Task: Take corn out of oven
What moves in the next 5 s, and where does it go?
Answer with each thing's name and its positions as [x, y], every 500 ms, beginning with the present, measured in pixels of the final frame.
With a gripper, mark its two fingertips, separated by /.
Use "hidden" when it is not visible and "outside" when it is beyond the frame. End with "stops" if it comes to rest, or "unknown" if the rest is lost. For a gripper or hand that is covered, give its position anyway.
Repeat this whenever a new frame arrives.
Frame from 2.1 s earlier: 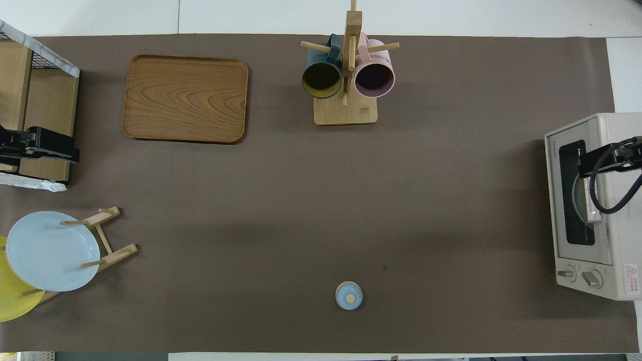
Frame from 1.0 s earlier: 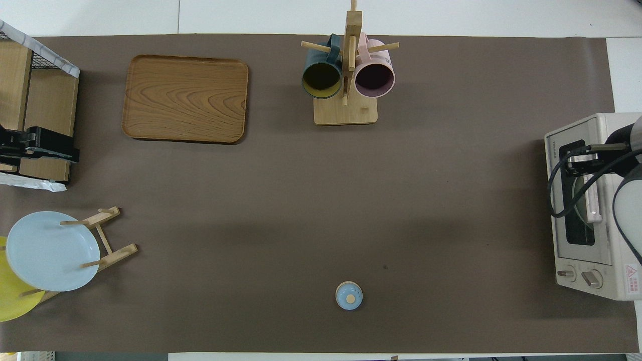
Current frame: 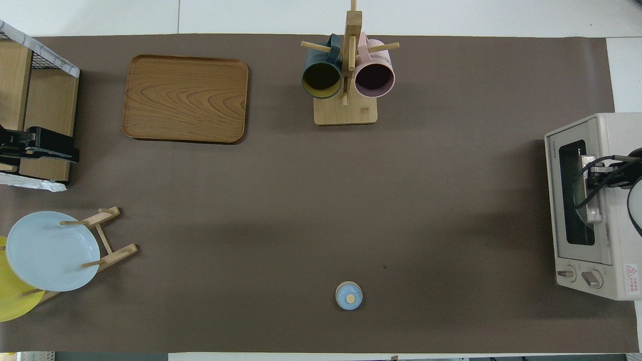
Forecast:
toaster oven door: [579, 191] [577, 191] [546, 192] [529, 194] [522, 196] stops
pale green plate: [601, 197] [601, 197] hidden hidden [576, 200] hidden [565, 199] hidden [543, 185] [508, 184] [437, 185]
robot's right gripper: [592, 184]/[591, 184] [586, 184]/[586, 184] [524, 179]/[523, 179] [492, 180]/[491, 180] [477, 176]/[477, 176] [484, 169]/[483, 169] [544, 178]/[525, 176] [532, 184]/[510, 183] [522, 192]/[512, 192] [462, 180]/[461, 181] [360, 183]/[359, 183]

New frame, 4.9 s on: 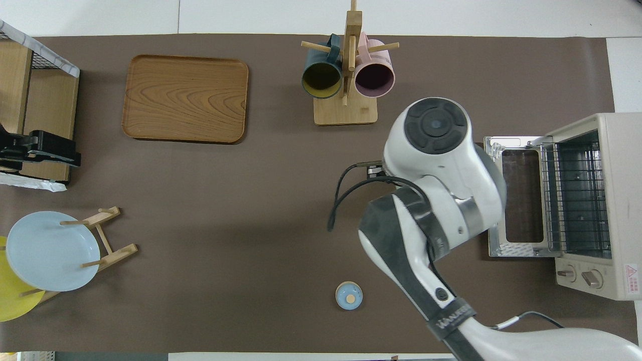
toaster oven door: [520, 197] [520, 197] [520, 197] [520, 197] [520, 197] [520, 197] [520, 196] [527, 195] [555, 192] [573, 191] [579, 191]
pale green plate: [466, 183] [353, 188] [338, 191] stops
yellow corn cob: hidden [356, 190] hidden [339, 192] [339, 192] [339, 192] [339, 192] [339, 192] [338, 191] [327, 182] [227, 117]
robot's left gripper: [74, 159]/[18, 163] [74, 159]/[18, 163] [78, 162]/[23, 166] [138, 174]/[85, 175] [279, 196]/[235, 200] [344, 199]/[306, 204] [355, 179]/[319, 184] [353, 186]/[320, 190] [348, 181]/[327, 184] [300, 143]/[278, 150] [224, 103]/[203, 108]
robot's right gripper: [393, 179]/[392, 179] [311, 187]/[310, 187] [317, 180]/[304, 178] [397, 166]/[397, 166] [443, 176]/[442, 176] [463, 182]/[463, 182] [479, 185]/[478, 185] [492, 182]/[492, 182] [554, 177]/[554, 177] [608, 184]/[607, 184] [626, 177]/[625, 177]

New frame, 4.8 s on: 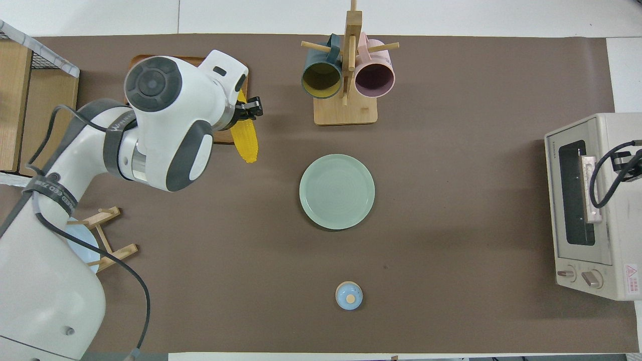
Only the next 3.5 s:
yellow corn cob: [243, 127] [203, 102] [198, 96] stops
robot's left gripper: [249, 113]/[228, 119] [210, 94]/[190, 98] [208, 88]/[189, 90] [203, 84]/[168, 85] [159, 91]/[116, 93] [79, 139]/[22, 145] [68, 177]/[10, 184] [92, 168]/[38, 173]
robot's right gripper: [626, 176]/[626, 176] [620, 179]/[604, 179] [634, 170]/[577, 174] [630, 171]/[573, 175] [636, 168]/[579, 172] [628, 164]/[572, 167] stops

